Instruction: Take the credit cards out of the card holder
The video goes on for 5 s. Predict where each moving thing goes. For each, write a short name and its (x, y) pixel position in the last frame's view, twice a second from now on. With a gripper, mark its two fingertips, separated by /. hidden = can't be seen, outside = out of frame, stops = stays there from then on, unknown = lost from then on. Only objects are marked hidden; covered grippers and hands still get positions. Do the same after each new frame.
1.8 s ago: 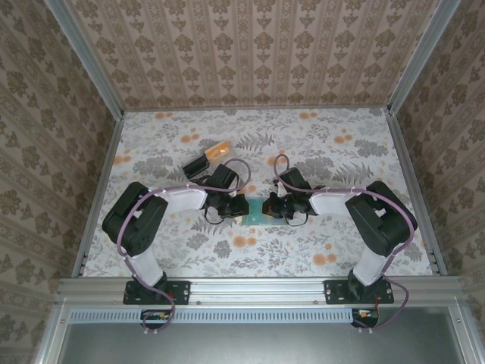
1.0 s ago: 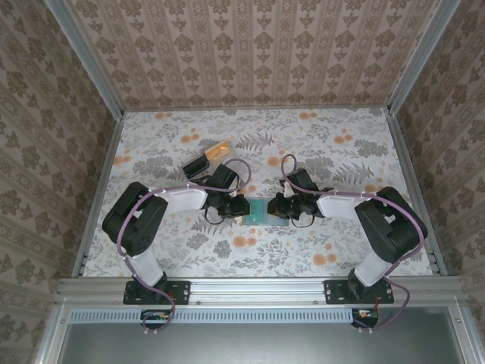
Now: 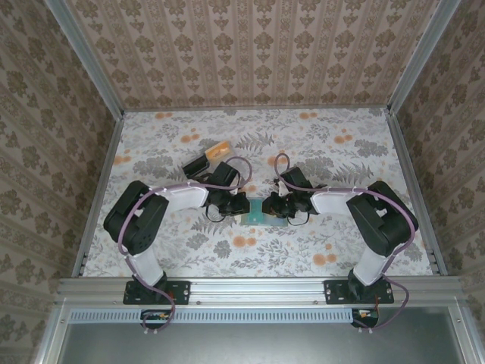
teal credit card: (255, 211) (256, 211) (259, 212) (259, 211) (264, 210) (271, 202) (271, 187) (267, 177) (266, 174) (261, 176) (228, 179)
robot's left gripper: (246, 212)/(248, 212) (247, 212)/(248, 212) (246, 212)/(247, 212) (247, 212)/(247, 212) (247, 212)/(247, 212) (243, 210)/(247, 209) (244, 186)/(252, 181) (254, 176)/(256, 173) (258, 174)/(259, 172) (258, 174)/(258, 174) (229, 173)/(229, 173)
robot's right gripper: (262, 211)/(265, 212) (263, 212)/(263, 212) (267, 214)/(267, 214) (264, 212)/(266, 213) (270, 210)/(271, 211) (280, 208)/(280, 208) (282, 193)/(282, 193) (274, 177)/(274, 177) (272, 176)/(272, 176) (269, 174)/(276, 179) (271, 175)/(284, 182)

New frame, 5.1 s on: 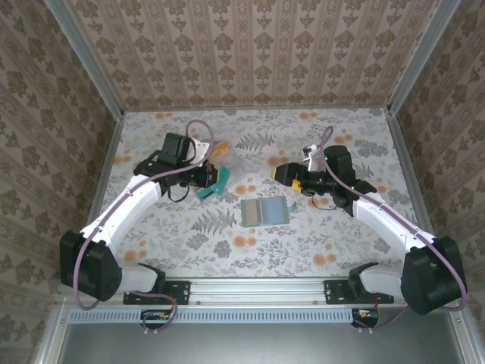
teal credit card: (220, 180) (209, 186) (208, 189) (208, 189) (209, 190) (210, 190) (211, 190) (210, 190) (210, 190) hidden hidden
robot's left gripper: (217, 176)/(217, 176) (207, 183)/(208, 183) (210, 186)/(210, 186) (210, 187)/(210, 187) (211, 184)/(211, 184) (210, 186)/(210, 186) (206, 184)/(209, 188) (198, 168)/(214, 177) (206, 177)/(219, 176) (233, 197)/(243, 193) (241, 207)/(250, 203)
robot's right gripper: (272, 175)/(285, 182) (275, 177)/(290, 184) (277, 179)/(292, 186) (277, 180)/(293, 187) (277, 181)/(293, 189) (277, 183)/(293, 190) (277, 183)/(293, 190) (275, 196)/(287, 199) (278, 206)/(284, 206) (275, 213)/(280, 213) (273, 216)/(278, 216)

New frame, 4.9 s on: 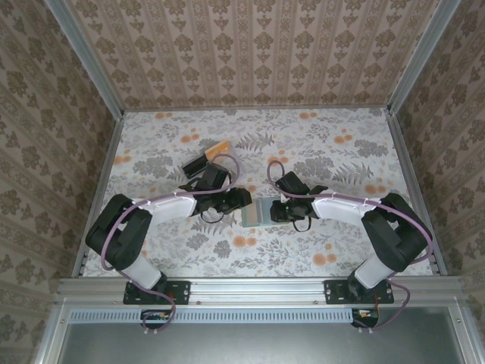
robot's left gripper: (241, 205)/(250, 201) (243, 212)/(252, 208) (246, 212)/(255, 208) (244, 210)/(253, 206) (244, 210)/(253, 206) (245, 212)/(254, 208) (246, 213)/(255, 210) (249, 213)/(258, 210) (252, 211)/(262, 208) (247, 207)/(257, 204) (243, 210)/(254, 206)
robot's right gripper: (273, 216)/(278, 216) (274, 217)/(278, 217) (273, 217)/(278, 216) (276, 215)/(281, 215) (282, 214)/(289, 214) (282, 217)/(289, 216) (282, 217)/(289, 216) (282, 217)/(289, 216) (282, 217)/(289, 217) (281, 217)/(287, 217) (279, 217)/(285, 217)

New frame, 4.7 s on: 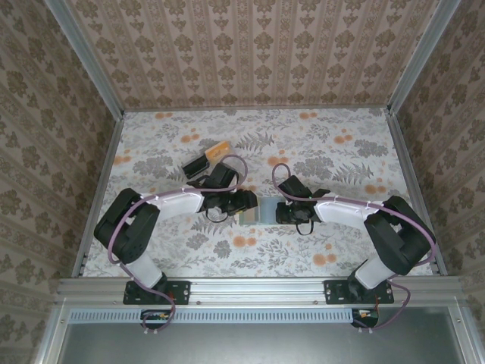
robot's left gripper: (245, 209)/(255, 205) (242, 211)/(252, 207) (242, 213)/(253, 209) (247, 213)/(258, 209) (249, 211)/(260, 208) (247, 211)/(265, 206) (249, 210)/(267, 204) (249, 211)/(268, 206) (246, 210)/(264, 205) (244, 206)/(244, 206) (244, 213)/(244, 213)
robot's right gripper: (279, 217)/(285, 217) (279, 217)/(285, 218) (279, 217)/(285, 218) (279, 217)/(285, 218) (279, 217)/(285, 218) (279, 217)/(285, 218) (279, 217)/(285, 217) (278, 217)/(286, 217) (287, 207)/(296, 208) (271, 206)/(275, 207) (264, 209)/(268, 210)

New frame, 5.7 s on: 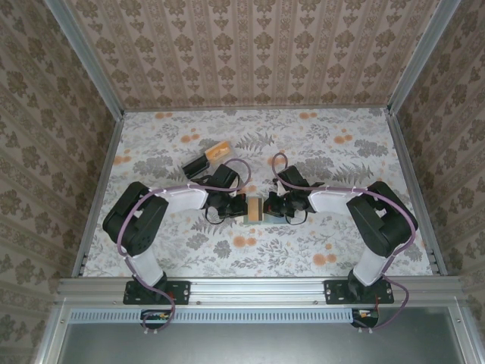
orange card with black stripe: (255, 209) (260, 209) (260, 209) (259, 209) (265, 207) (274, 203) (278, 194) (271, 176) (261, 165) (255, 164) (253, 163)
robot's left gripper: (246, 214)/(246, 214) (245, 214)/(245, 214) (247, 212)/(247, 212) (251, 213)/(251, 213) (251, 213)/(251, 213) (250, 212)/(251, 212) (237, 188)/(259, 183) (229, 170)/(242, 164) (244, 167)/(248, 163) stops
robot's right gripper: (264, 211)/(264, 212) (270, 211)/(271, 211) (269, 211)/(272, 212) (266, 210)/(270, 211) (267, 209)/(268, 209) (282, 205)/(282, 206) (286, 196)/(286, 196) (279, 177)/(279, 177) (270, 166)/(270, 166) (263, 165)/(263, 166) (262, 165)/(262, 165)

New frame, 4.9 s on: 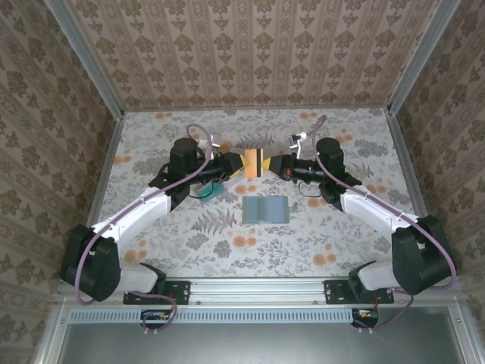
orange card with black stripe: (254, 163) (251, 163) (241, 166) (222, 156) hidden hidden hidden hidden hidden hidden (216, 150)
robot's left gripper: (244, 166)/(247, 163) (246, 163)/(246, 163) (235, 164)/(235, 164) (219, 156)/(219, 156) (214, 151)/(214, 151) (219, 150)/(219, 150) (220, 150)/(220, 150) (217, 149)/(221, 155) (212, 144)/(220, 155) (201, 122)/(222, 141) (187, 141)/(210, 146)
robot's right gripper: (262, 165)/(262, 165) (259, 166)/(259, 166) (259, 165)/(269, 173) (268, 165)/(281, 171) (275, 165)/(289, 170) (275, 166)/(289, 171) (275, 166)/(289, 172) (275, 167)/(289, 173) (275, 167)/(289, 173) (274, 167)/(289, 174) (278, 182)/(288, 184)

